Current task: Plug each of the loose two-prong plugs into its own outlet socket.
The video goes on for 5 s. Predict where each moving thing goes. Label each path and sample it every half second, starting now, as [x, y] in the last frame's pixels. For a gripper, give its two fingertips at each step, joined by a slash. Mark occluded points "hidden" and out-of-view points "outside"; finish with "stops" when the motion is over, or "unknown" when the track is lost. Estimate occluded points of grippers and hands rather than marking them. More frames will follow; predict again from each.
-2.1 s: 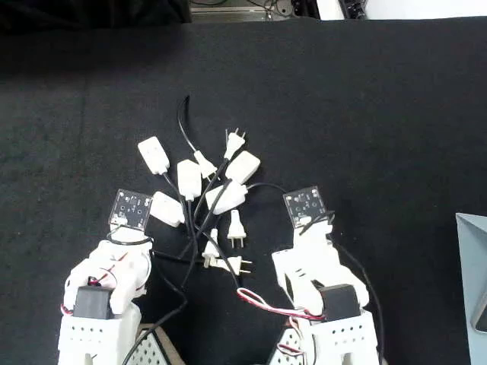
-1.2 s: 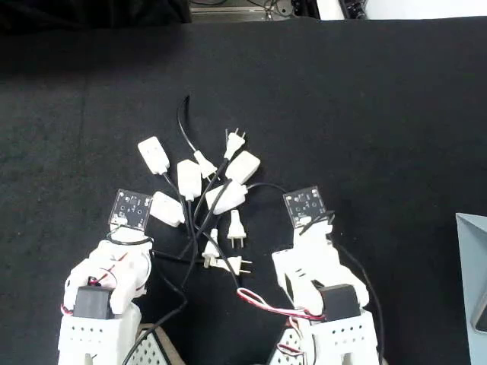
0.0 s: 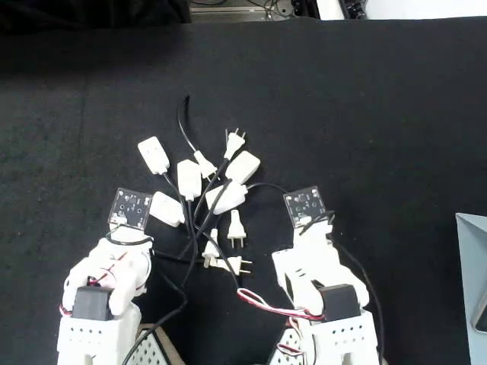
white two-prong plug with black cord: [237, 227] [237, 227] [237, 227] [237, 227] hidden hidden [245, 230] [266, 227] [282, 232] [279, 241] [277, 247]
left gripper: [141, 249]/[135, 247] [125, 246]/[118, 245] [120, 246]/[113, 245] [131, 243]/[97, 242] stops
right gripper: [289, 247]/[295, 246] [284, 204]/[291, 202] [232, 197]/[243, 190] [218, 221]/[239, 209] [217, 237]/[239, 224] [226, 236]/[244, 226] [238, 233]/[252, 227] [259, 230]/[274, 224] [275, 233]/[290, 228] [270, 244]/[289, 238] [268, 250]/[288, 243]

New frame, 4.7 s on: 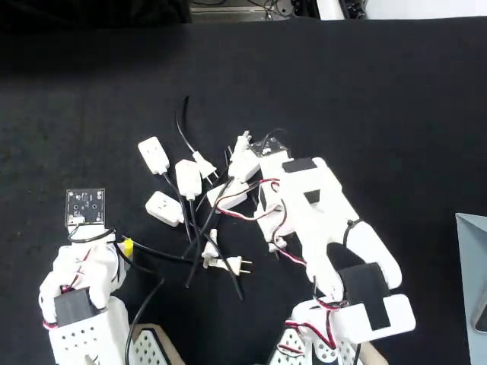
white two-prong plug with black cord: [278, 243] [276, 251] [275, 254] [275, 249] [280, 206] [290, 172] [332, 165] [318, 174] [277, 206] [279, 231] [283, 249]
left gripper: [131, 243]/[97, 242] [131, 243]/[97, 242] [131, 243]/[97, 242] [130, 238]/[97, 238] [122, 215]/[88, 214] [133, 206]/[92, 201] [168, 201]/[129, 192] [169, 188]/[128, 182] [148, 184]/[103, 182] [149, 199]/[107, 198] [150, 208]/[110, 208]
right gripper: [269, 247]/[290, 240] [268, 252]/[287, 245] [267, 255]/[284, 247] [269, 242]/[284, 235] [276, 210]/[290, 203] [280, 178]/[300, 173] [321, 165]/[343, 166] [308, 172]/[330, 173] [270, 210]/[287, 204] [272, 235]/[288, 228] [275, 250]/[290, 244]

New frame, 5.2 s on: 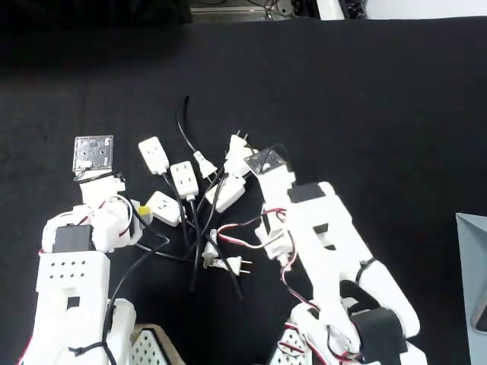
white two-prong plug with black cord: [284, 255] [284, 255] [289, 257] [290, 259] [293, 266] [280, 208] [223, 206] [208, 219] [196, 225] [194, 225] [211, 201]
left gripper: [150, 210]/[111, 211] [150, 210]/[112, 212] [151, 211]/[112, 212] [151, 211]/[112, 212] [151, 211]/[112, 212] [170, 186]/[128, 181] [199, 173]/[151, 164] [201, 182]/[156, 173] [185, 185]/[143, 178] [187, 198]/[142, 187] [173, 188]/[127, 183]
right gripper: [276, 255]/[291, 249] [276, 255]/[291, 249] [279, 257]/[299, 250] [280, 259]/[300, 253] [285, 265]/[301, 259] [274, 214]/[290, 208] [218, 215]/[232, 204] [202, 228]/[216, 216] [190, 233]/[205, 221] [187, 231]/[202, 219] [205, 208]/[220, 198]

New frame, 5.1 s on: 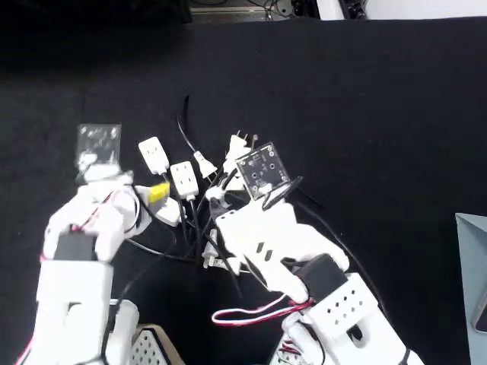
white two-prong plug with black cord: [215, 195] [226, 188] [228, 187] [228, 187] [228, 187] [228, 187] [229, 187] [231, 186] [233, 186] [221, 192] [183, 195]
white outlet socket with black cord: [184, 180] [184, 180] [182, 183] [162, 182] [130, 177] hidden [140, 232] [164, 217] [157, 227] stops
white outlet socket with black cord: [166, 209] [166, 209] [160, 211] [154, 213] [151, 213] [151, 212] [159, 205] [179, 187] stops
left gripper: [169, 185]/[123, 181] [194, 171]/[156, 166] [198, 177]/[170, 174] [175, 182]/[152, 176] [143, 182]/[122, 172] [123, 230]/[103, 218] [153, 239]/[133, 224] [176, 225]/[155, 208] [176, 227]/[146, 208] [135, 205]/[97, 196] [113, 217]/[80, 220]
right gripper: [210, 202]/[224, 193] [221, 195]/[235, 189] [223, 194]/[237, 188] [223, 194]/[237, 188] [223, 194]/[237, 188] [223, 194]/[237, 188] [224, 194]/[238, 188] [226, 193]/[240, 187] [228, 193]/[242, 187] [215, 199]/[230, 191] [177, 203]/[191, 192]

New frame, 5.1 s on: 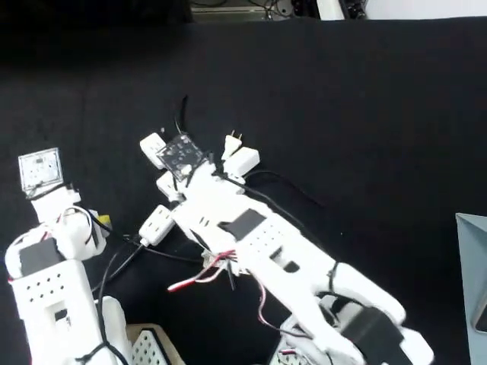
white two-prong plug with black cord: [175, 195] [162, 201] [156, 205] [159, 207] [163, 210] [162, 204] [205, 121] [260, 78] hidden hidden hidden
white outlet socket with black cord: [157, 226] [156, 227] [155, 227] [156, 228] [157, 228] [157, 223] [191, 139] [241, 90] [253, 95] [254, 110] [255, 125]
left gripper: [109, 219]/[76, 225] [110, 221]/[78, 228] [111, 223]/[79, 230] [112, 224]/[79, 231] [113, 224]/[80, 231] [114, 227]/[82, 234] [115, 229]/[82, 236] stops
right gripper: [170, 204]/[183, 192] [157, 209]/[171, 197] [151, 212]/[164, 200] [154, 214]/[167, 202] [157, 216]/[170, 204] [156, 210]/[169, 198] [200, 126]/[214, 114] [256, 82]/[272, 75] [247, 101]/[266, 94] [223, 132]/[243, 124] [198, 163]/[220, 154]

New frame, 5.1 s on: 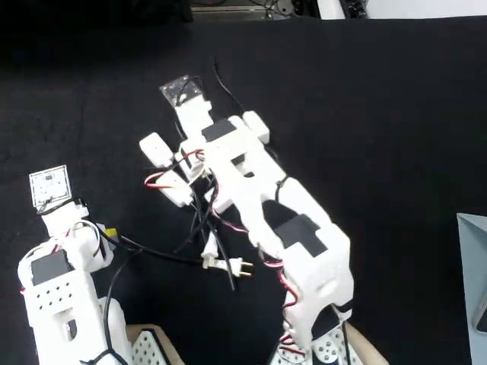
white two-prong plug with black cord: [204, 165] hidden hidden hidden hidden hidden hidden hidden [256, 123] stops
white outlet socket with black cord: [256, 128] [268, 124] [280, 120] [290, 117] stops
left gripper: [116, 231]/[84, 238] [117, 232]/[84, 239] [117, 233]/[84, 239] [117, 233]/[84, 240] [117, 233]/[84, 240] [117, 233]/[84, 240] [117, 233]/[84, 240] [117, 233]/[84, 240] [117, 233]/[84, 240] [110, 217]/[75, 225] [101, 197]/[64, 207]
right gripper: [193, 169]/[215, 160] [205, 159]/[226, 151] [217, 150]/[238, 143] [224, 143]/[246, 136] [217, 146]/[238, 139] [213, 149]/[230, 143] [212, 150]/[227, 144] [217, 183]/[232, 177] [221, 223]/[237, 214] [219, 218]/[234, 208] [215, 202]/[231, 192]

